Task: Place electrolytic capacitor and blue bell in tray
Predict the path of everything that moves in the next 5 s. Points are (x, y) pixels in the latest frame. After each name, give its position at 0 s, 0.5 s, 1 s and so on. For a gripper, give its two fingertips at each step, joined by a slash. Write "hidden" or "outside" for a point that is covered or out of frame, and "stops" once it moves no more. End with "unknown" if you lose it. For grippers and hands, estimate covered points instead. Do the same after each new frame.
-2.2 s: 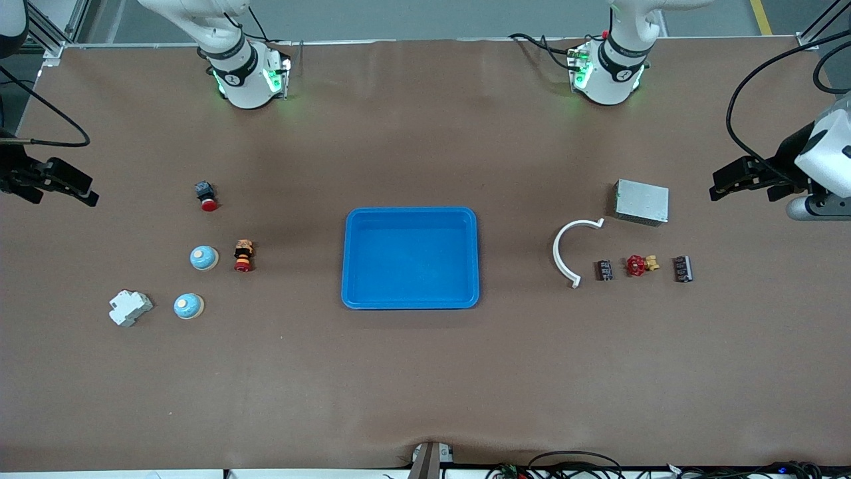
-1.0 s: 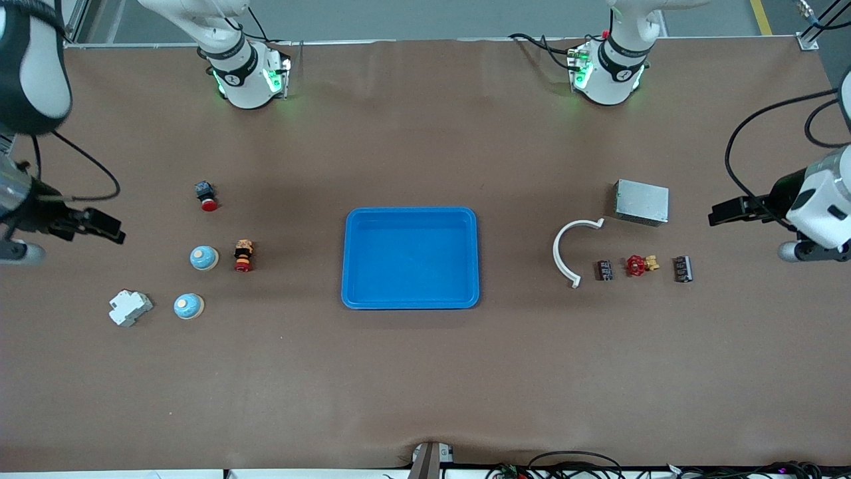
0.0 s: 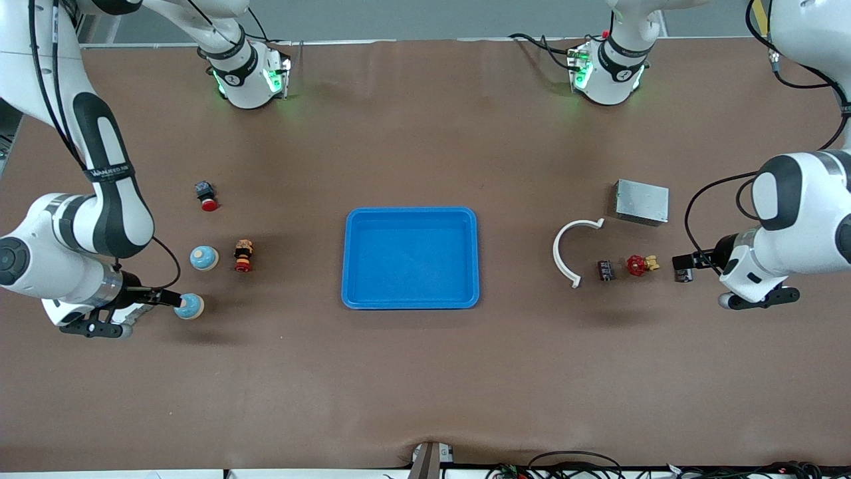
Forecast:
blue bell: (189, 306) (189, 306) (189, 306) (189, 306) (189, 306) (194, 305) (215, 288) (285, 257) (344, 239) (367, 236) (374, 236)
black electrolytic capacitor: (682, 269) (682, 269) (682, 269) (682, 269) (682, 269) (687, 272) (699, 273) (677, 279) (598, 273) (508, 256) (447, 245)
robot's left gripper: (677, 264)/(716, 258) (681, 264)/(718, 257) (668, 270)/(703, 263) (669, 270)/(703, 264) (670, 271)/(696, 266) (684, 274)/(694, 271) (696, 275)/(708, 273) (683, 278)/(695, 273) (601, 270)/(611, 262) (505, 247)/(514, 237) (452, 241)/(459, 232)
robot's right gripper: (142, 300)/(177, 303) (149, 308)/(184, 311) (162, 308)/(196, 312) (164, 307)/(197, 310) (168, 305)/(201, 309) (180, 306)/(202, 308) (198, 288)/(222, 293) (268, 251)/(291, 260) (334, 231)/(355, 242) (360, 228)/(379, 239) (360, 229)/(379, 240)

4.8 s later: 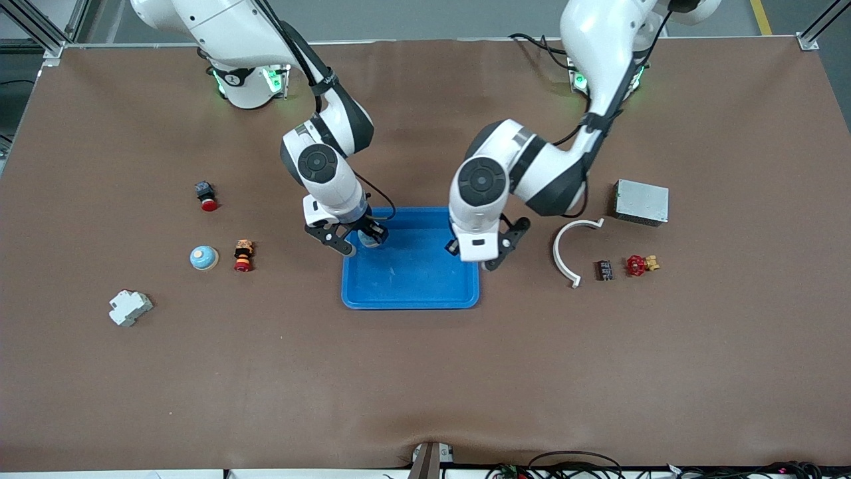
black electrolytic capacitor: (455, 246) (436, 243) hidden hidden hidden hidden (447, 236) stops
robot's left gripper: (463, 242)/(471, 233) (444, 240)/(452, 232) (445, 242)/(452, 234) (442, 239)/(449, 231) (440, 242)/(451, 229) (441, 245)/(467, 220) (482, 228)/(518, 205) (575, 192)/(619, 181) (638, 201)/(680, 200) (623, 234)/(662, 235) (609, 261)/(646, 262)
robot's right gripper: (360, 229)/(379, 239) (366, 230)/(384, 241) (371, 234)/(389, 245) (363, 234)/(390, 251) (283, 254)/(317, 268) (207, 262)/(245, 270) (137, 256)/(176, 260) (129, 250)/(167, 253) (153, 247)/(188, 250) (172, 257)/(205, 260) (177, 258)/(209, 261)

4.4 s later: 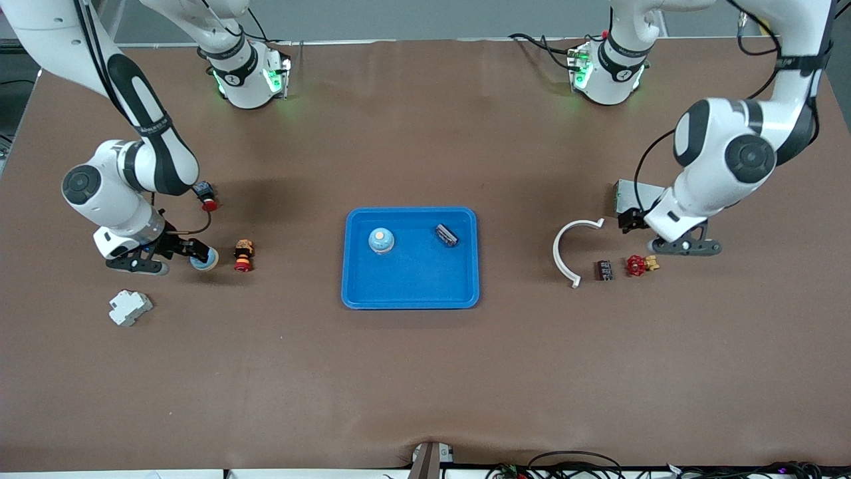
blue bell: (203, 258) (203, 258) (203, 258) (203, 258) (240, 255) (282, 258) (323, 263) (364, 268) (378, 272) stops
black electrolytic capacitor: (605, 270) (605, 270) (605, 270) hidden hidden hidden hidden (590, 273) (564, 270) (515, 268) (458, 267)
robot's left gripper: (625, 231)/(665, 232) (610, 259)/(648, 261) (593, 266)/(629, 266) (586, 267)/(621, 267) (583, 267)/(617, 267) (586, 268)/(613, 268) (591, 271)/(603, 270) (592, 277)/(604, 275) (572, 269)/(585, 265) (517, 263)/(529, 257) (461, 268)/(472, 259)
robot's right gripper: (171, 256)/(203, 259) (177, 258)/(209, 261) (182, 257)/(211, 260) (191, 257)/(212, 259) (216, 251)/(240, 255) (298, 243)/(321, 252) (336, 254)/(358, 264) (357, 260)/(376, 272) (367, 264)/(386, 276) stops

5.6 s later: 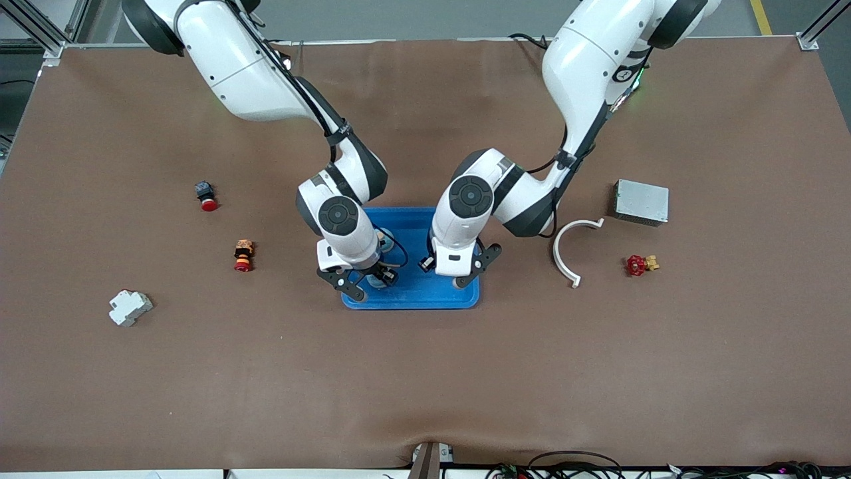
black electrolytic capacitor: (428, 263) (431, 270) (431, 273) (431, 274) (432, 275) (436, 274) (440, 272) stops
robot's left gripper: (433, 265)/(442, 256) (434, 271)/(443, 263) (434, 276)/(443, 268) (434, 277)/(444, 268) (428, 285)/(450, 264) (427, 283)/(453, 259) (496, 232)/(533, 208) (633, 168)/(681, 153) (690, 151)/(737, 148) (648, 153)/(692, 153) (669, 162)/(717, 162)
robot's right gripper: (368, 269)/(387, 281) (364, 268)/(392, 285) (360, 267)/(389, 284) (324, 273)/(357, 288) (248, 285)/(286, 293) (193, 287)/(234, 293) (137, 280)/(180, 284) (126, 280)/(169, 283) (117, 281)/(161, 283) (82, 268)/(130, 268) (43, 233)/(97, 233)

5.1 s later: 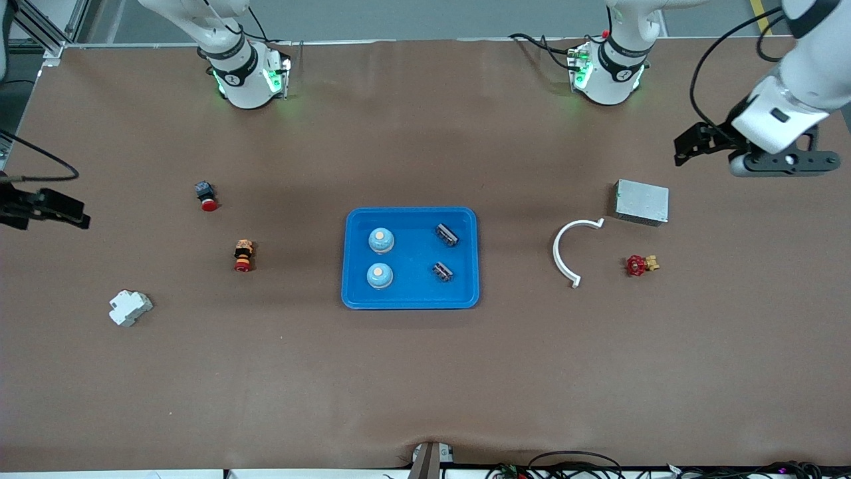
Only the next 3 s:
robot's left gripper: (677, 163)/(726, 163) (708, 179)/(762, 179) (706, 167)/(760, 168) (698, 160)/(751, 159) (699, 160)/(753, 161) (694, 170)/(747, 171) (696, 171)/(748, 172)
robot's right gripper: (32, 226)/(89, 225) outside/(59, 212) outside/(36, 205) outside/(33, 201) outside/(44, 201) outside/(46, 206) outside/(49, 209)

